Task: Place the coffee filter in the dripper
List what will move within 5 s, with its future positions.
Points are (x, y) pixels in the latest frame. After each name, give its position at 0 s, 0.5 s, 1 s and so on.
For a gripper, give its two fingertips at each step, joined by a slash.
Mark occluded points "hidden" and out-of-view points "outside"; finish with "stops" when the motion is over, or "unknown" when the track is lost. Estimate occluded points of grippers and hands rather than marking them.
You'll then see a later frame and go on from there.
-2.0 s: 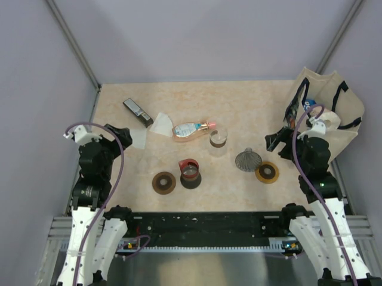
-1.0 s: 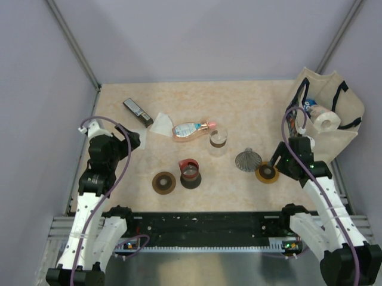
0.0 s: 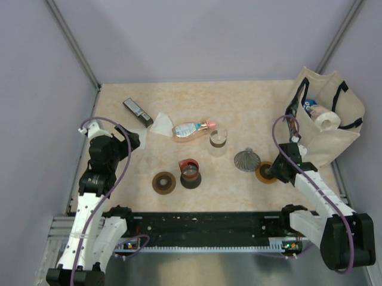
light wooden ring: (266, 172) (267, 171) (273, 147) (232, 155) (220, 177) (219, 181) (222, 179) (220, 154) (218, 126) (221, 129) (220, 129)
robot's left gripper: (120, 147)/(136, 135) (118, 147)/(135, 134) (125, 146)/(141, 135) (170, 141)/(178, 148) (205, 153)/(204, 176) (217, 172)/(212, 191) (218, 180)/(218, 183) (216, 157)/(217, 160) (215, 121)/(217, 120) (217, 131)/(220, 130) (216, 131)/(219, 130)
robot's right gripper: (271, 172)/(277, 176) (274, 172)/(274, 172) (279, 149)/(280, 149) (234, 152)/(234, 152) (220, 174)/(220, 174) (218, 178)/(219, 178) (218, 175)/(220, 173) (245, 141)/(265, 141) (256, 142)/(277, 146) stops

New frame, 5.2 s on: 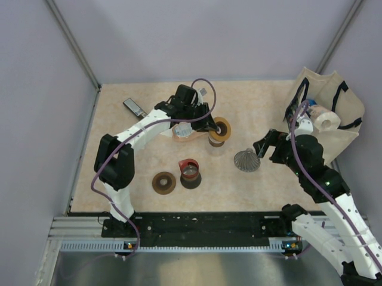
light wooden ring: (220, 129) (218, 130) (211, 131) (209, 131) stops
glass carafe with brown band: (217, 141) (216, 141) (209, 141) stops
ribbed glass dripper: (247, 160) (247, 160) (247, 160) (247, 160) (247, 160) (247, 160) (247, 160) (247, 160) (246, 160) (246, 149) (242, 126)
robot's left gripper: (215, 130)/(218, 129) (210, 132)/(218, 129) (203, 130)/(218, 126) (200, 127)/(216, 125) (195, 123)/(213, 122) (182, 127)/(200, 124) (150, 137)/(170, 132) (139, 142)/(160, 137) (142, 143)/(162, 140) stops
robot's right gripper: (255, 143)/(276, 147) (255, 143)/(276, 147) (254, 143)/(275, 147) (253, 144)/(274, 147) (251, 144)/(272, 147) (240, 143)/(260, 145) (246, 157)/(264, 154) (247, 160)/(259, 152) (248, 162)/(258, 155) (254, 154)/(254, 154) (255, 126)/(255, 126)

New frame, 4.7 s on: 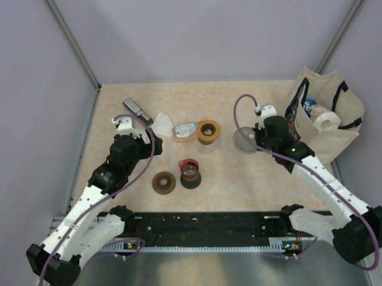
ribbed glass dripper: (247, 140) (236, 120) (217, 121) (213, 119) (211, 121) (210, 122) stops
robot's left gripper: (140, 143)/(161, 139) (145, 140)/(165, 136) (161, 123)/(179, 119) (187, 122)/(200, 118) (192, 117)/(203, 114) (198, 118)/(201, 118) stops
robot's right gripper: (257, 139)/(257, 139) (243, 119)/(244, 119) (224, 125)/(224, 125) (219, 122)/(220, 122) (218, 124)/(219, 125) (217, 126)/(218, 126) (218, 125)/(218, 125) (217, 125)/(218, 125) stops

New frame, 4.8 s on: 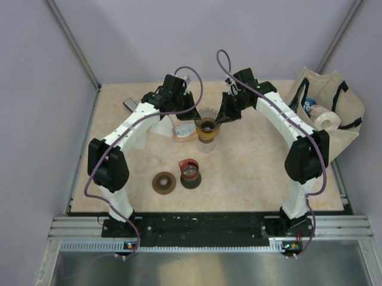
white paper coffee filter: (136, 138) (136, 138) (136, 138) (136, 138) (136, 138) (136, 138) (136, 138) (136, 138) (136, 137) (136, 137) (146, 131)
robot's left gripper: (198, 119)/(199, 119) (198, 119)/(199, 118) (194, 124)/(200, 123) (189, 111)/(208, 107) (131, 120)/(151, 111) (115, 144)/(130, 132) (125, 144)/(140, 134) (127, 144)/(137, 138) (129, 143)/(135, 139) (132, 141)/(132, 141) (126, 127)/(126, 127)
robot's right gripper: (216, 123)/(216, 124) (213, 124)/(216, 125) (209, 116)/(219, 117) (210, 100)/(229, 102) (254, 113)/(277, 117) (256, 118)/(279, 122) (256, 119)/(279, 123) (258, 119)/(281, 122) (261, 118)/(284, 122) (262, 117)/(286, 121) (249, 123)/(271, 122)

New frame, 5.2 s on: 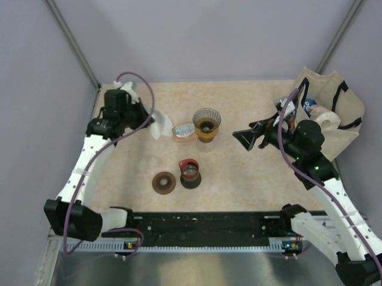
white paper coffee filter: (155, 125) (198, 145) (206, 144) (209, 142) (211, 144) (211, 153) (211, 158) (212, 161) (212, 160) (212, 158) (211, 149)
robot's left gripper: (153, 120)/(153, 120) (199, 142)/(199, 142) (205, 140)/(205, 140) (206, 139)/(206, 139) (177, 139)/(196, 150) (175, 141)/(191, 149) (186, 144)/(196, 157) (183, 135)/(196, 145) (188, 138)/(199, 149) (197, 143)/(203, 152) (198, 151)/(203, 160)
robot's right gripper: (234, 132)/(249, 124) (210, 147)/(218, 138) (208, 140)/(217, 136) (213, 139)/(215, 138) (216, 144)/(216, 144) (216, 154)/(216, 153) (216, 155)/(216, 155) (217, 158)/(217, 158) (217, 158)/(217, 158) (217, 157)/(217, 157) (217, 147)/(217, 147)

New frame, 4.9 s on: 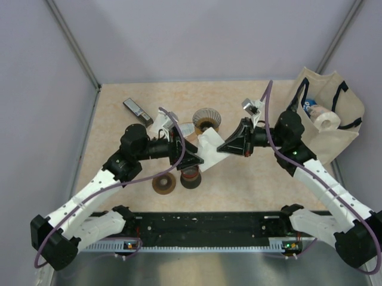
white paper coffee filter: (211, 149) (212, 146) (212, 145) (212, 145) (212, 145) (212, 145) (211, 144) (210, 146) (209, 139) (206, 129) (214, 126)
robot's left gripper: (199, 150)/(204, 160) (189, 151)/(196, 160) (194, 152)/(200, 161) (192, 154)/(198, 163) (196, 151)/(201, 160) (198, 153)/(202, 161) (202, 151)/(206, 158) (207, 146)/(208, 152) (208, 144)/(208, 144) (204, 131)/(204, 131) (214, 127)/(214, 127)
robot's right gripper: (217, 148)/(217, 148) (218, 145)/(218, 145) (218, 145)/(218, 145) (218, 144)/(218, 144) (218, 145)/(218, 145) (218, 144)/(218, 144) (218, 144)/(218, 143) (216, 144)/(216, 144) (216, 147)/(216, 141) (226, 120)/(241, 117) (218, 111)/(235, 111)

